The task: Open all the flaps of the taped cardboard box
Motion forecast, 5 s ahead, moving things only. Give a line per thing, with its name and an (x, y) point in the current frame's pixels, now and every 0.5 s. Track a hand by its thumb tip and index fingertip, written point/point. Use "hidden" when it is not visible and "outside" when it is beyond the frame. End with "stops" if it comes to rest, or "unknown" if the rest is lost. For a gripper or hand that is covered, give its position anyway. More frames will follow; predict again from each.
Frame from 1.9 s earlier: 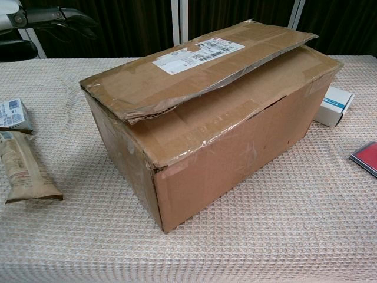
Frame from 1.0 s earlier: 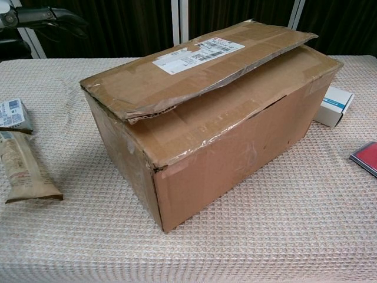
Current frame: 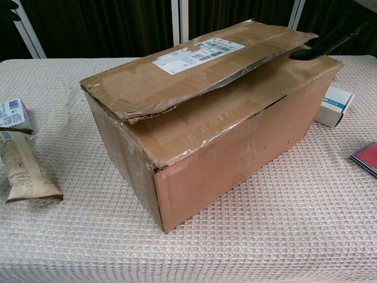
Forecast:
taped brown cardboard box: (209, 117) (207, 116) (203, 108) (206, 114) (207, 117) (207, 117) (207, 117) (209, 116) (212, 110) (213, 103) (216, 106)
right robot hand: (355, 32)/(290, 57) (317, 28)/(257, 55) (271, 0)/(216, 0) outside outside outside (217, 28)/(196, 44) (221, 26)/(199, 45) (233, 5)/(213, 25) outside outside

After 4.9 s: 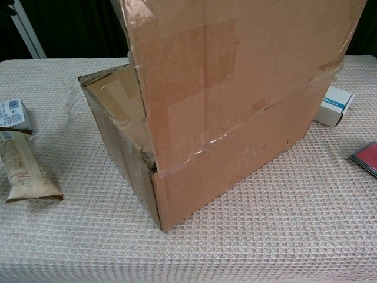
taped brown cardboard box: (216, 103) (213, 122) (212, 130) (212, 130) (212, 130) (212, 130) (212, 129) (213, 127) (216, 124) (220, 124) (216, 129)
left robot hand: (0, 28)/(14, 2) (0, 30)/(20, 4) (20, 30)/(64, 2) (93, 18)/(158, 40) (170, 15)/(223, 60) (169, 38)/(204, 70) (188, 30)/(224, 57) (220, 15)/(257, 36) (273, 0)/(309, 11) (324, 0)/(357, 4) (338, 0)/(370, 2)

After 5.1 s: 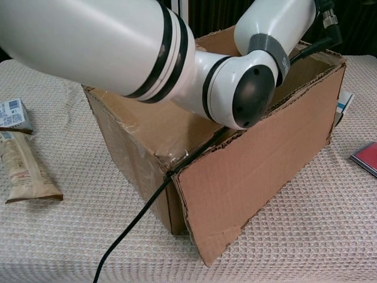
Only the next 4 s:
taped brown cardboard box: (215, 130) (215, 130) (215, 130) (211, 133) (202, 137) (194, 135) (185, 134) (191, 147) (193, 150)
left robot hand: (340, 0)/(371, 1) outside (247, 54)/(237, 52) (242, 68)/(234, 60) (240, 52)/(215, 42) outside outside (23, 29)/(12, 0) outside

